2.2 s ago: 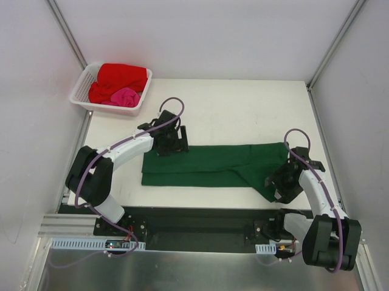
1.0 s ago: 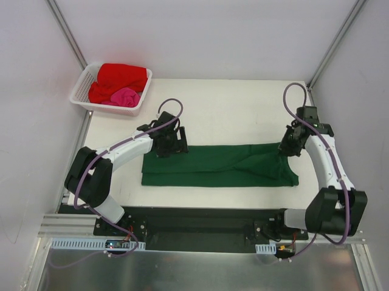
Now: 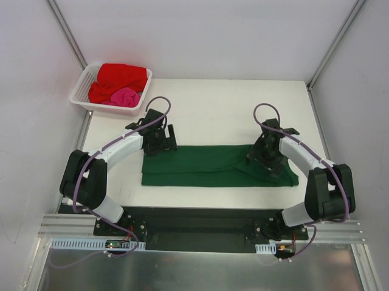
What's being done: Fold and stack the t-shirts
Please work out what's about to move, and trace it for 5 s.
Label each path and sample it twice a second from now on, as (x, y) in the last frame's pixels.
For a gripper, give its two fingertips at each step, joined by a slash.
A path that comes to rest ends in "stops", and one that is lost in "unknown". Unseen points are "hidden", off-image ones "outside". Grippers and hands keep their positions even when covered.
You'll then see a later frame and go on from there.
green t-shirt: (219, 165) (219, 165) (216, 156) (212, 150) (210, 151) (208, 152) (207, 152) (207, 152) (207, 152) (207, 151) (205, 148)
robot's left gripper: (157, 153)/(176, 149) (158, 159)/(177, 156) (162, 165)/(181, 163) (182, 180)/(202, 181) (199, 191)/(220, 191) (203, 195)/(221, 185) (205, 193)/(222, 181) (180, 158)/(201, 149) (175, 172)/(193, 168) (171, 175)/(188, 168) (164, 173)/(181, 165)
robot's right gripper: (250, 164)/(268, 175) (250, 157)/(266, 168) (246, 139)/(264, 147) (233, 111)/(250, 117) (206, 105)/(222, 110) (200, 102)/(215, 108) (194, 101)/(209, 107) (203, 74)/(220, 81) (203, 106)/(222, 111) (194, 119)/(210, 123) (192, 113)/(207, 119)

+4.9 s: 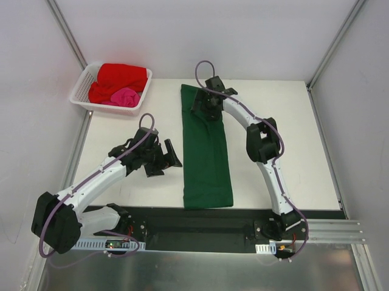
green t-shirt: (205, 148) (205, 148) (205, 148) (205, 148) (205, 148) (205, 148) (203, 134) (203, 126) (203, 124) (202, 121) (202, 121)
robot's left gripper: (164, 172)/(181, 165) (166, 174)/(183, 168) (175, 198)/(188, 190) (181, 203)/(191, 198) (181, 204)/(189, 200) (185, 203)/(186, 202) (186, 175)/(186, 175) (185, 135)/(186, 135) (184, 130)/(184, 129) (183, 123)/(183, 123) (167, 114)/(182, 109)
robot's right gripper: (192, 113)/(207, 119) (202, 90)/(219, 96) (235, 187)/(253, 195) (231, 195)/(244, 200) (230, 201)/(237, 204) (230, 205)/(230, 205) (224, 174)/(224, 174) (224, 135)/(225, 135) (219, 130)/(219, 131) (218, 126)/(218, 126) (212, 113)/(228, 118)

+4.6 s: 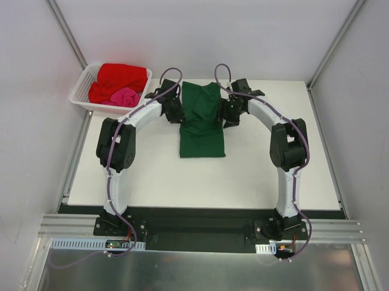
green t-shirt: (202, 121) (202, 121) (202, 121) (202, 121) (201, 121) (201, 121) (201, 121) (201, 125) (200, 144) (202, 153) (203, 141)
robot's left gripper: (181, 122)/(185, 120) (162, 115)/(178, 109) (182, 133)/(183, 132) (187, 155)/(189, 154) (183, 155)/(189, 152) (172, 160)/(181, 156) (176, 159)/(183, 156) (181, 156)/(181, 156) (180, 186)/(181, 186) (175, 183)/(175, 183) (175, 142)/(175, 142)
robot's right gripper: (215, 125)/(223, 127) (213, 118)/(228, 122) (210, 121)/(212, 122) (206, 126)/(208, 126) (211, 115)/(219, 119) (218, 152)/(233, 154) (217, 156)/(229, 159) (221, 155)/(221, 155) (222, 182)/(222, 182) (226, 190)/(226, 190) (229, 149)/(230, 149)

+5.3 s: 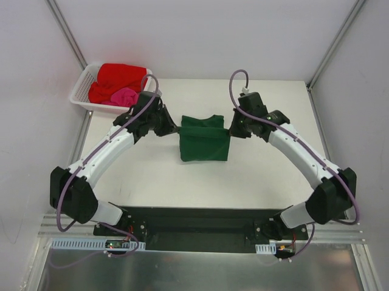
green t-shirt: (204, 139) (204, 138) (204, 138) (204, 138) (204, 138) (204, 138) (204, 138) (204, 138) (204, 138) (204, 138) (213, 138)
robot's left gripper: (177, 129)/(177, 129) (180, 120)/(181, 120) (162, 108)/(180, 101) (170, 143)/(189, 137) (151, 157)/(169, 148) (144, 156)/(162, 147) (138, 159)/(156, 149) (131, 158)/(149, 148) (129, 159)/(148, 149) (127, 157)/(146, 147) (124, 156)/(143, 145)
robot's right gripper: (229, 134)/(229, 134) (226, 123)/(226, 123) (216, 107)/(232, 112) (194, 124)/(206, 131) (203, 119)/(221, 124) (218, 143)/(239, 144) (197, 143)/(219, 143) (186, 138)/(206, 138) (194, 127)/(212, 131) (182, 127)/(201, 130) (193, 141)/(212, 143)

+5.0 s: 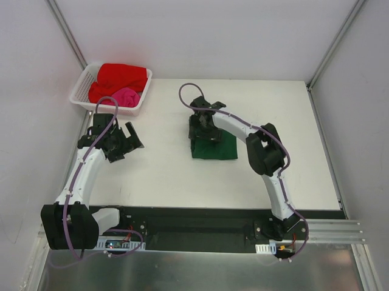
green t-shirt: (213, 138) (257, 131) (284, 128) (291, 129) (291, 130) (291, 131) (289, 132) (287, 133) stops
robot's left gripper: (124, 156)/(143, 145) (126, 153)/(144, 143) (125, 147)/(144, 136) (126, 146)/(144, 135) (126, 138)/(144, 128) (130, 147)/(148, 138) stops
robot's right gripper: (195, 141)/(214, 143) (239, 132)/(258, 135) (266, 128)/(285, 133) (273, 133)/(292, 136) (277, 104)/(296, 112) (271, 117)/(287, 128) (268, 117)/(279, 132) (257, 123)/(269, 136) (257, 135)/(270, 147) (256, 126)/(270, 137) (252, 113)/(265, 126)

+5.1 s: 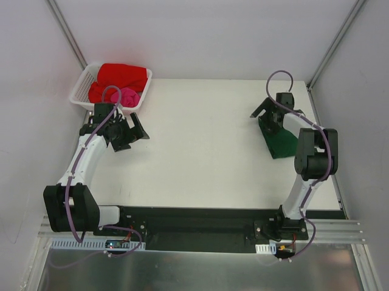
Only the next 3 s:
robot's left gripper: (131, 146)/(148, 136) (131, 146)/(149, 136) (131, 141)/(149, 133) (133, 146)/(150, 138) (133, 146)/(150, 138) (124, 117)/(143, 110) (116, 119)/(138, 113)
robot's right gripper: (252, 116)/(264, 128) (261, 106)/(272, 119) (269, 107)/(289, 113) (270, 151)/(289, 162) (273, 146)/(291, 158) (274, 134)/(293, 145) (277, 137)/(296, 148)

